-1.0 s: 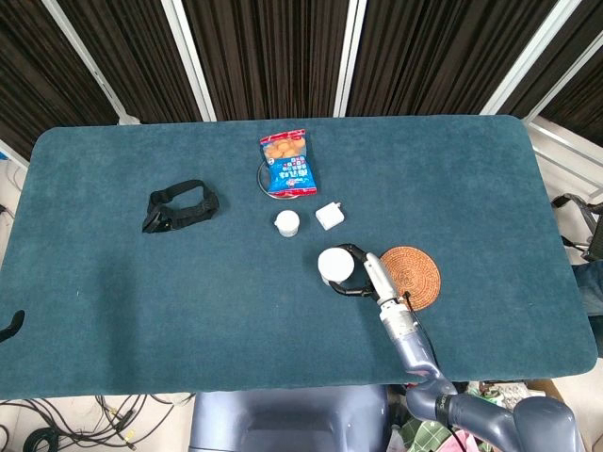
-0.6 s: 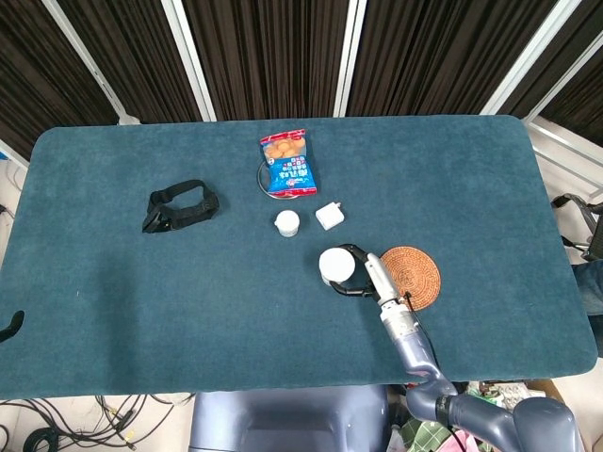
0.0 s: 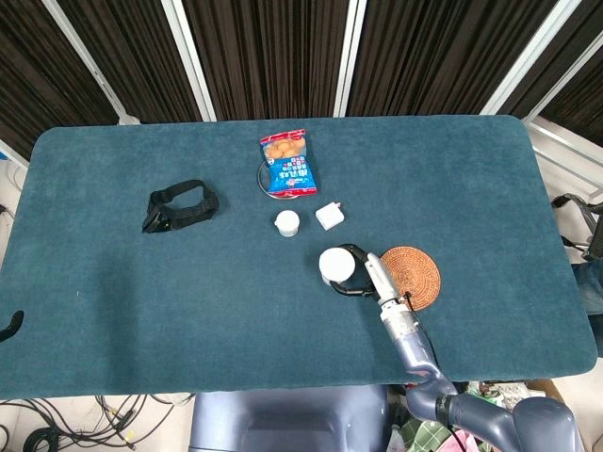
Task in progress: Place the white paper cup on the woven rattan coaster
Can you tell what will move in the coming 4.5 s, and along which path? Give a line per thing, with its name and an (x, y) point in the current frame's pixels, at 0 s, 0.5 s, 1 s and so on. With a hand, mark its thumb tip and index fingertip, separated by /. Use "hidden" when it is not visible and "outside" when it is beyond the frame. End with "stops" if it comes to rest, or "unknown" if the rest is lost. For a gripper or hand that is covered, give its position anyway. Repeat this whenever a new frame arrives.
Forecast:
white paper cup: (336, 266) (336, 264) (336, 259) (357, 252) (386, 261) (402, 264) (409, 266) stops
right robot hand: (331, 282)/(335, 248) (330, 280)/(335, 246) (330, 275)/(335, 240) (350, 269)/(356, 233) (380, 278)/(386, 242) (395, 279)/(402, 245) (402, 281)/(409, 247) (405, 283)/(411, 248) (406, 291)/(420, 237) (467, 282)/(483, 224)

